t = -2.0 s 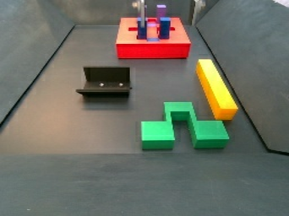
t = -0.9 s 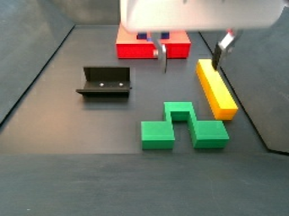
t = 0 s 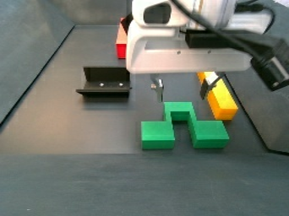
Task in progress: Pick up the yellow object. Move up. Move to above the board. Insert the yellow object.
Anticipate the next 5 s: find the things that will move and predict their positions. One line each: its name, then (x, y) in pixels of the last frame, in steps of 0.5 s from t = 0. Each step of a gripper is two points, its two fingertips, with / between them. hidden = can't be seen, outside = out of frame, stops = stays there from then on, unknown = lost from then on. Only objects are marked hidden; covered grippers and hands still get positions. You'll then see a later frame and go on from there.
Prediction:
gripper: (159, 98)/(200, 97) (160, 107)/(197, 106) (156, 109)/(193, 108) (155, 111)/(192, 111) (159, 111)/(196, 110) (155, 97)/(189, 96) (167, 78)/(200, 77) (191, 69)/(224, 69) (201, 77)/(234, 79) (198, 80)/(230, 82) (198, 83)/(230, 84)

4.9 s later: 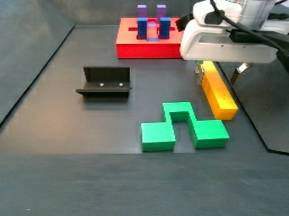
yellow bar: (216, 88) (217, 89) (218, 89) (217, 87) (216, 86) (219, 86) (232, 57) hidden hidden hidden hidden
gripper: (198, 82)/(230, 83) (197, 87)/(228, 89) (207, 87)/(221, 88) (205, 86)/(219, 87) (205, 85)/(219, 86) (208, 83)/(222, 84) (216, 56)/(232, 57) outside outside outside outside

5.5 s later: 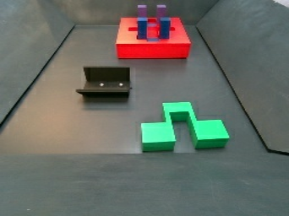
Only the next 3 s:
yellow bar: hidden hidden (148, 4) (149, 10) (150, 16) (151, 22) (152, 25)
gripper: outside outside (139, 3)/(150, 3) (148, 8)/(159, 9) (147, 13)/(158, 13) (145, 24)/(155, 24) (145, 28)/(155, 28)

